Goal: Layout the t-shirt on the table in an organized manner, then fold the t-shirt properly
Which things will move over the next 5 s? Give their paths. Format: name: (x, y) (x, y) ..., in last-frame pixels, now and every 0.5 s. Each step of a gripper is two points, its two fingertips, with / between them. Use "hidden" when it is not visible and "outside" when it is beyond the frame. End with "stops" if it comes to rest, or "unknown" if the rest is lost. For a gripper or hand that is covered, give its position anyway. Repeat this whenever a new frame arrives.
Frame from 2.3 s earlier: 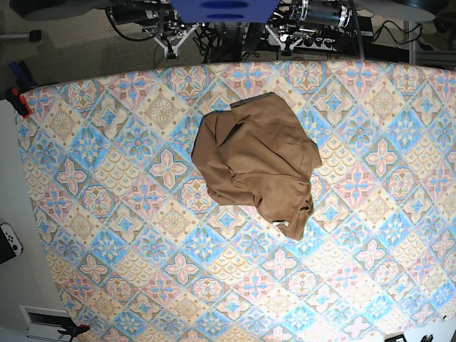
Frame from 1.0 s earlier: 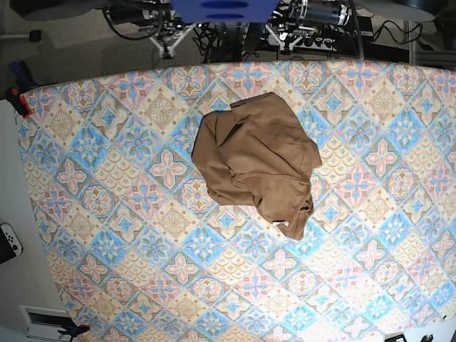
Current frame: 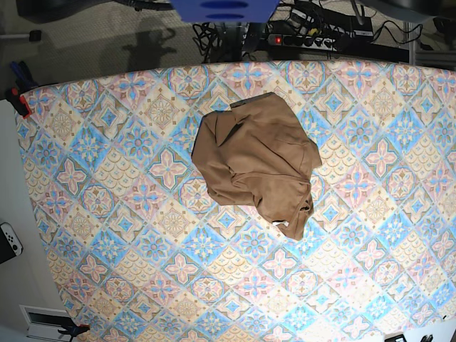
brown t-shirt: (259, 159) (259, 159) (259, 159) (259, 159) (259, 159) (259, 159) (259, 159) (258, 159) (256, 158) (252, 154) (244, 147)
robot's left gripper: (296, 8)/(296, 8) (308, 24)/(308, 24) (315, 38)/(314, 37) (326, 90)/(316, 89) (310, 104)/(290, 99) (324, 143)/(304, 141) (329, 157)/(311, 157) (304, 150)/(295, 149) (300, 148)/(298, 147) (259, 122)/(258, 122) (246, 153)/(245, 152)
robot's right gripper: (140, 5)/(140, 5) (107, 15)/(107, 15) (101, 18)/(100, 18) (105, 59)/(96, 59) (137, 54)/(118, 56) (147, 74)/(126, 76) (156, 67)/(135, 72) (153, 90)/(132, 95) stops

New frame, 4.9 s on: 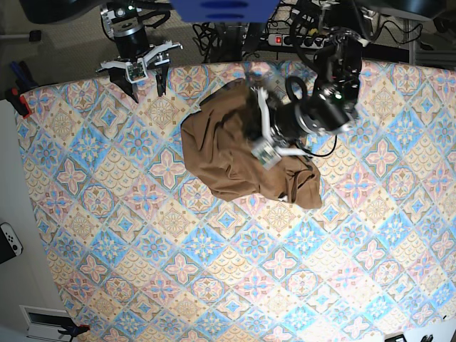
brown t-shirt: (247, 148) (234, 143) (235, 143) (237, 143) (238, 143) (239, 144) stops
robot's left gripper: (243, 140)/(242, 139) (240, 135)/(238, 132) (270, 152)/(270, 151) (234, 152)/(234, 151) (148, 175)/(148, 175) (251, 192)/(245, 188) (326, 167)/(321, 164) (319, 165)/(314, 162) stops
robot's right gripper: (153, 90)/(132, 95) (152, 90)/(131, 95) (155, 90)/(133, 95) (172, 103)/(150, 109) (164, 103)/(142, 109) (164, 117)/(142, 123) (205, 132)/(183, 140) (239, 133)/(217, 143) (213, 135)/(191, 143) (219, 130)/(197, 138) (214, 138)/(213, 138)

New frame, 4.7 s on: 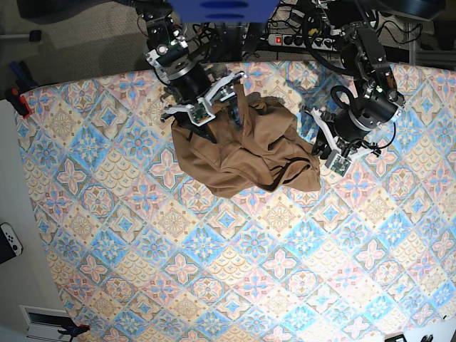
brown t-shirt: (241, 146) (241, 146) (172, 159) (157, 160) (157, 160) (156, 161) (154, 165) (163, 172) (171, 180) stops
robot's left gripper: (319, 162)/(314, 158) (319, 161)/(314, 158) (319, 161)/(314, 158) (298, 159)/(293, 155) (199, 162)/(188, 148) (179, 138)/(172, 126) (177, 154)/(177, 153) (261, 236)/(260, 236) (272, 255)/(250, 247) (262, 181)/(241, 164) (220, 171)/(210, 159)
robot's right gripper: (230, 127)/(209, 136) (178, 141)/(177, 141) (60, 188)/(59, 187) (59, 170)/(58, 170) (61, 164)/(60, 164) (63, 159)/(62, 158) (63, 159)/(62, 158) (65, 154)/(65, 153) stops

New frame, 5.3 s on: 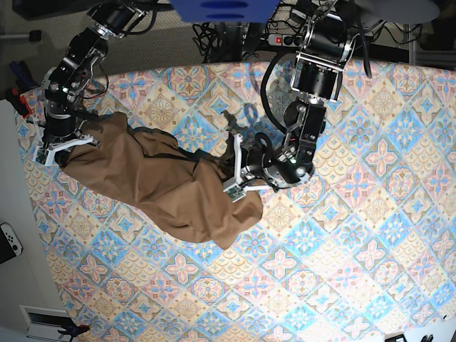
brown t-shirt: (171, 181) (182, 180) (190, 177) (187, 183) (189, 186) (192, 187) (192, 187) (192, 187) (192, 187) (191, 188) (196, 189)
robot's left gripper: (221, 166)/(221, 165) (281, 232)/(281, 231) (317, 206)/(317, 205) (259, 281)/(258, 281) (276, 249)/(255, 236) (302, 212)/(288, 199) (280, 202)/(271, 182) (286, 205)/(277, 185) (280, 195)/(271, 176) (280, 191)/(279, 190) (307, 215)/(306, 214)
robot's right gripper: (64, 152)/(63, 152) (64, 152)/(63, 152) (64, 153)/(63, 152) (73, 158)/(73, 157) (73, 157)/(73, 157) (83, 162)/(82, 162) stops

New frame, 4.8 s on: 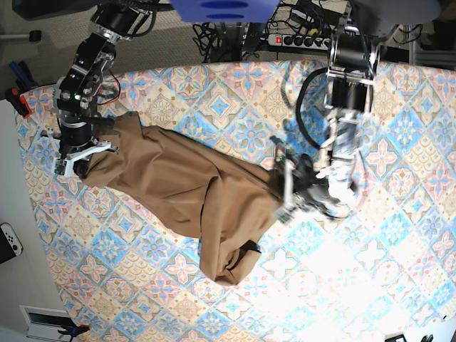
brown t-shirt: (191, 188) (202, 190) (212, 173) (218, 160) stops
robot's left gripper: (288, 197)/(287, 196) (302, 176)/(302, 175) (288, 105)/(288, 104) (280, 82)/(279, 81) (278, 96)/(270, 73) (268, 140)/(254, 122) (306, 173)/(288, 158) (296, 137)/(281, 122) (297, 133)/(282, 118) stops
robot's right gripper: (82, 163)/(82, 163) (76, 160)/(76, 160) (75, 158)/(74, 157) (66, 153)/(65, 152) (76, 142)/(67, 138) (76, 152)/(64, 149) (112, 214)/(99, 217) (141, 201)/(130, 205) (149, 208)/(138, 212) (154, 204)/(144, 208) (160, 206)/(159, 206)

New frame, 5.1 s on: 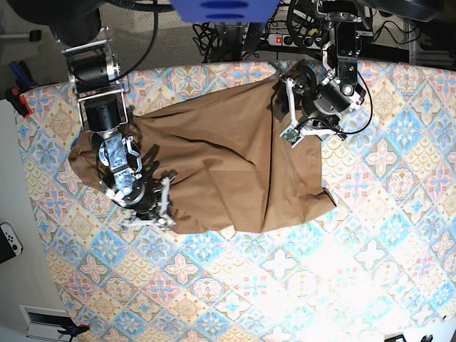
robot's right gripper: (153, 208)/(152, 209) (115, 215)/(114, 215) (122, 212)/(106, 219) (138, 223)/(121, 231) (149, 206)/(133, 212) (140, 214)/(123, 218) (129, 216)/(112, 220) (138, 209)/(121, 217) (136, 210)/(136, 210) (108, 217)/(107, 217) (102, 224)/(99, 225)

